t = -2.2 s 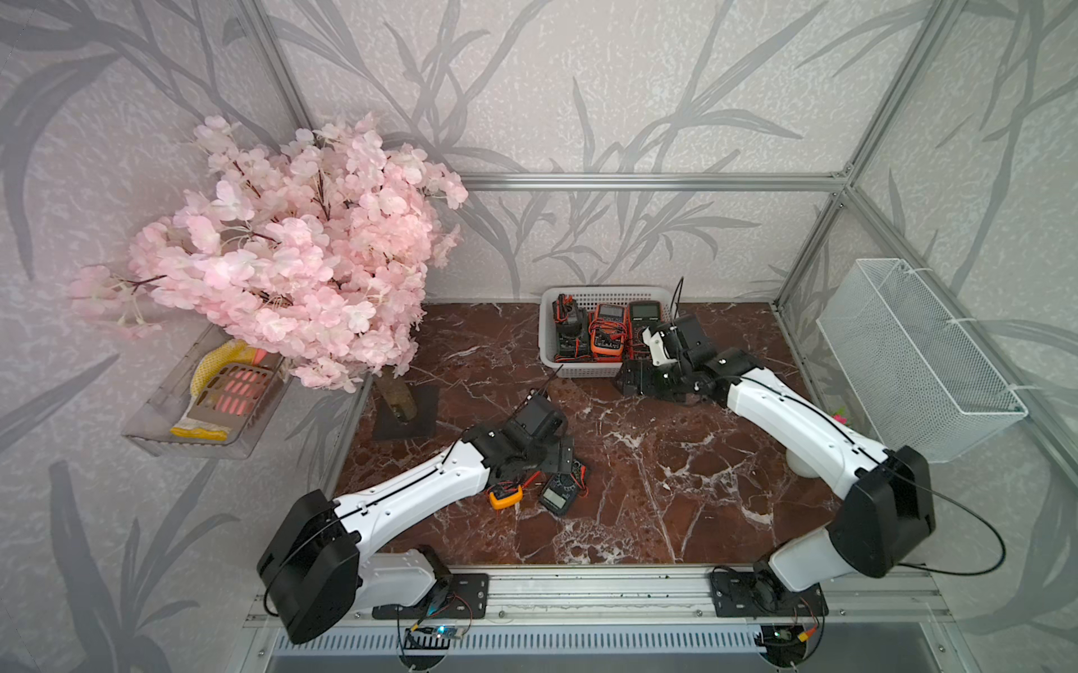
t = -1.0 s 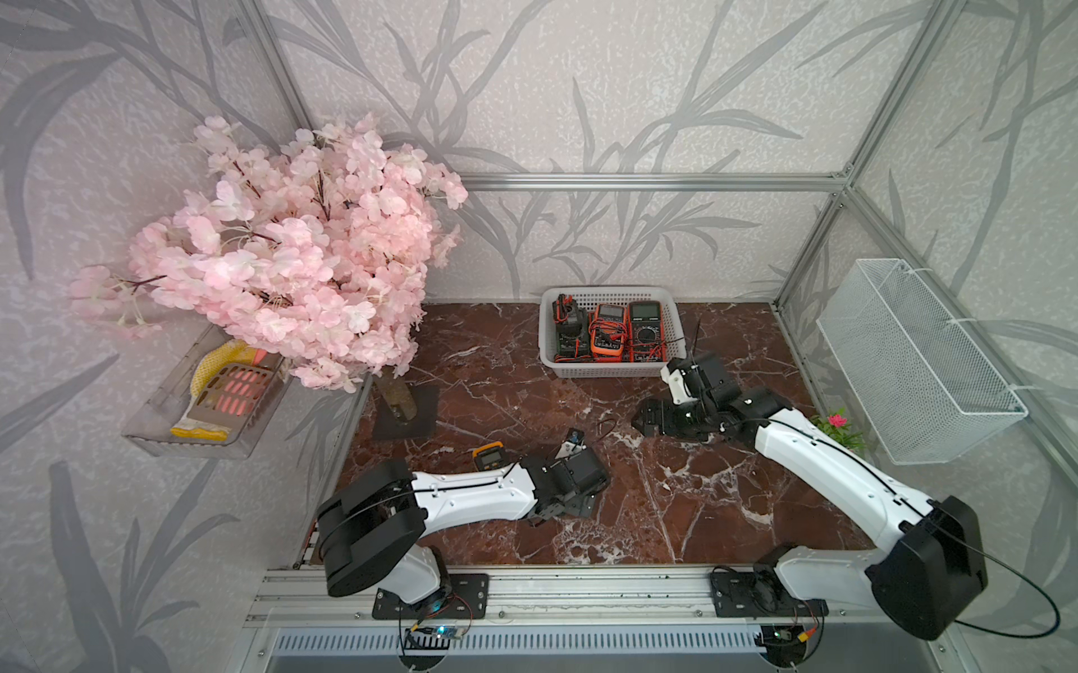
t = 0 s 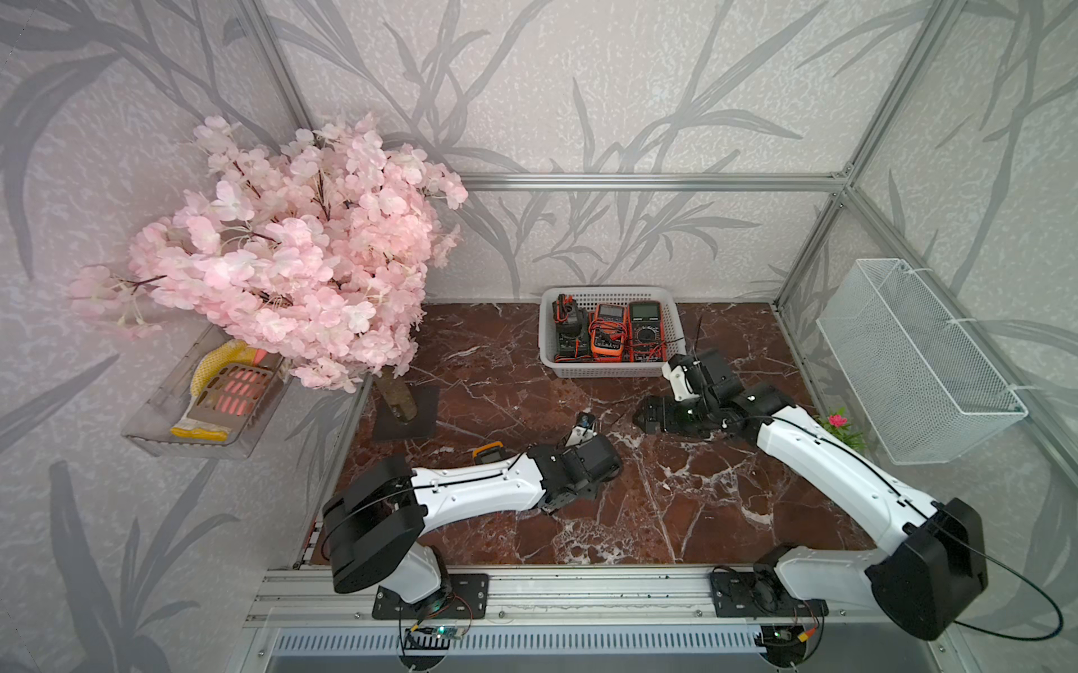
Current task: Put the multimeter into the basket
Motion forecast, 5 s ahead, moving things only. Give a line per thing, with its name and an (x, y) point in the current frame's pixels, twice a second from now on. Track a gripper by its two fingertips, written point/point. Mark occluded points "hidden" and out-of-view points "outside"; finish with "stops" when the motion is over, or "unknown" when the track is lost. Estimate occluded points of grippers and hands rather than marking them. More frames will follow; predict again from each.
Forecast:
left gripper: (569, 476)/(600, 495) (573, 434)/(603, 449) (579, 378)/(611, 388) (589, 334)/(621, 340) (594, 316)/(626, 321) (588, 320)/(620, 325) (579, 318)/(623, 325) (576, 315)/(623, 321) (553, 339)/(596, 348) (528, 369)/(568, 381) (497, 422)/(538, 429)
right gripper: (640, 405)/(635, 421) (646, 397)/(641, 412) (649, 387)/(643, 401) (650, 377)/(644, 391) (658, 369)/(651, 382) (667, 362)/(660, 375) (667, 362)/(660, 375) (667, 362)/(659, 375) (651, 374)/(644, 387) (633, 389)/(629, 403) (613, 412)/(617, 429)

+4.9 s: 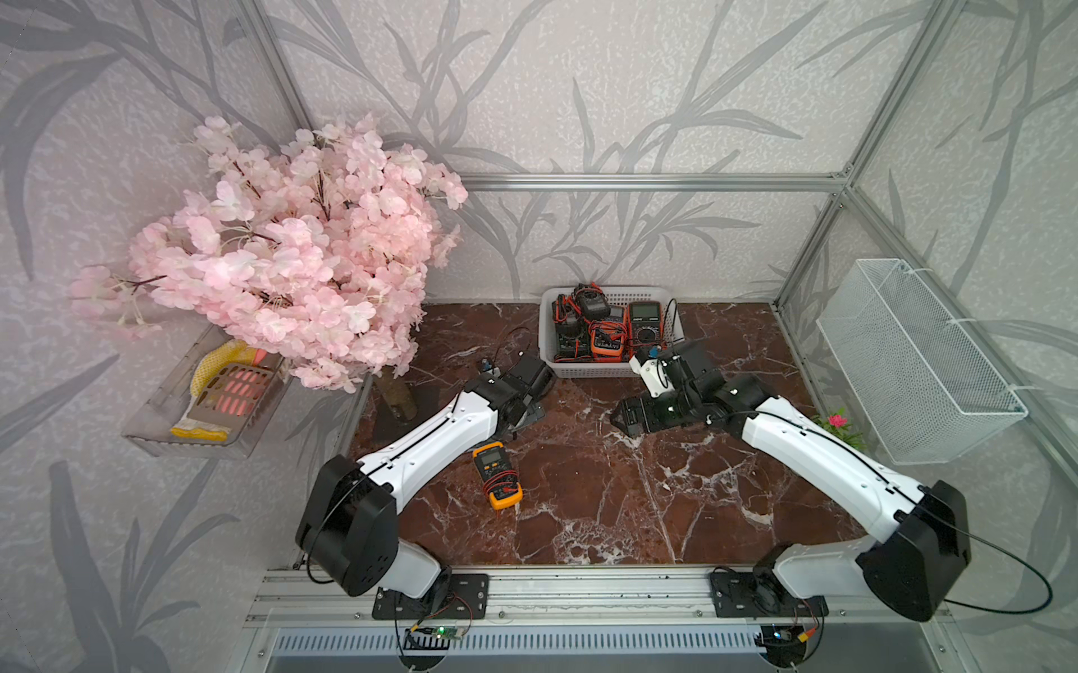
yellow multimeter: (497, 476) (497, 476) (497, 476) (498, 475) (501, 467) (507, 448) (518, 427) (539, 399) (561, 371) (582, 346) (600, 328)
left gripper: (502, 412)/(542, 422) (477, 459)/(522, 454) (477, 471)/(522, 461) (479, 479)/(519, 467) (484, 473)/(518, 462) (490, 454)/(525, 443) (501, 431)/(536, 422) (523, 401)/(558, 394) (544, 371)/(580, 366) (566, 345)/(600, 341) (585, 326)/(619, 324)
right gripper: (613, 411)/(617, 427) (611, 417)/(617, 434) (611, 416)/(617, 433) (612, 415)/(617, 432) (617, 408)/(618, 425) (626, 395)/(622, 410) (635, 383)/(628, 397) (643, 376)/(636, 389) (652, 370)/(643, 383) (660, 361)/(651, 374) (668, 354)/(658, 366)

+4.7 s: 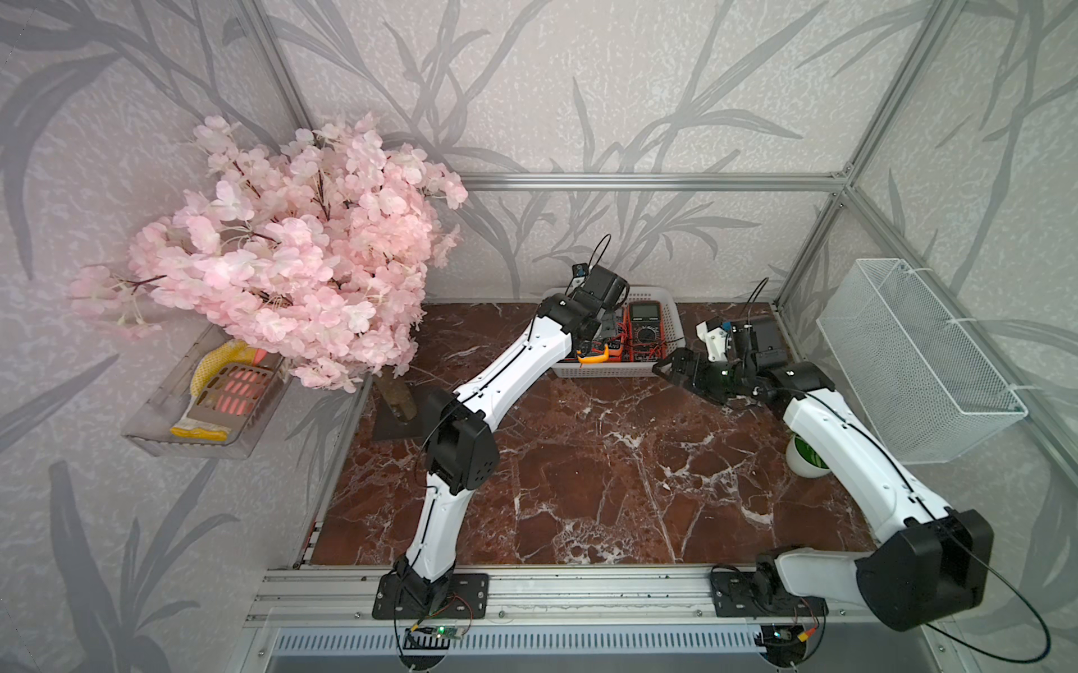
yellow multimeter: (591, 335) (608, 321) (628, 315) (640, 315) stops
left gripper: (576, 333)/(610, 330) (593, 320)/(627, 320) (613, 313)/(647, 313) (625, 313)/(659, 313) (625, 317)/(659, 317) (622, 319)/(659, 319) (620, 312)/(662, 314) (622, 301)/(664, 305) (613, 275)/(657, 276) (543, 308)/(603, 309) (482, 349)/(549, 348)
right gripper: (664, 357)/(653, 368) (672, 352)/(662, 363) (686, 349)/(676, 361) (694, 357)/(684, 369) (696, 368)/(688, 380) (698, 368)/(689, 380) (699, 368)/(689, 380) (701, 368)/(691, 380) (701, 357)/(691, 369) (703, 343)/(694, 355) (709, 340)/(701, 352)

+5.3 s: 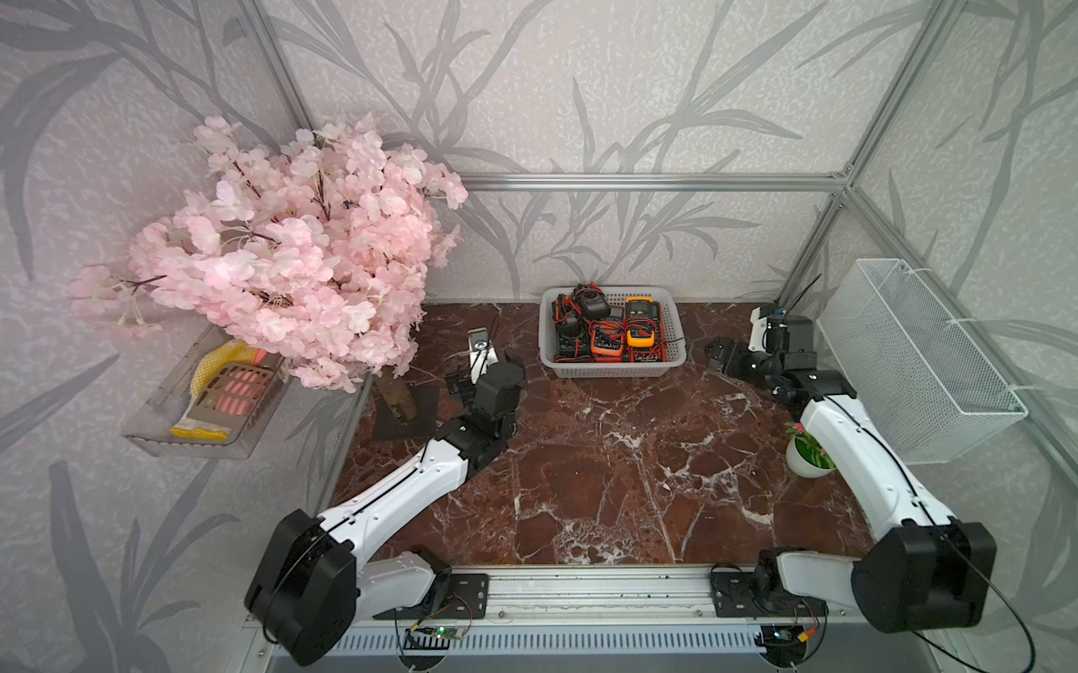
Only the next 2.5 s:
left gripper: (451, 374)/(519, 372) (389, 414)/(461, 402) (391, 418)/(460, 408) (400, 409)/(465, 402) (405, 402)/(468, 397) (404, 399)/(467, 394)
right gripper: (714, 342)/(707, 353) (719, 365)/(714, 380) (727, 386)/(722, 403) (716, 392)/(713, 409) stops

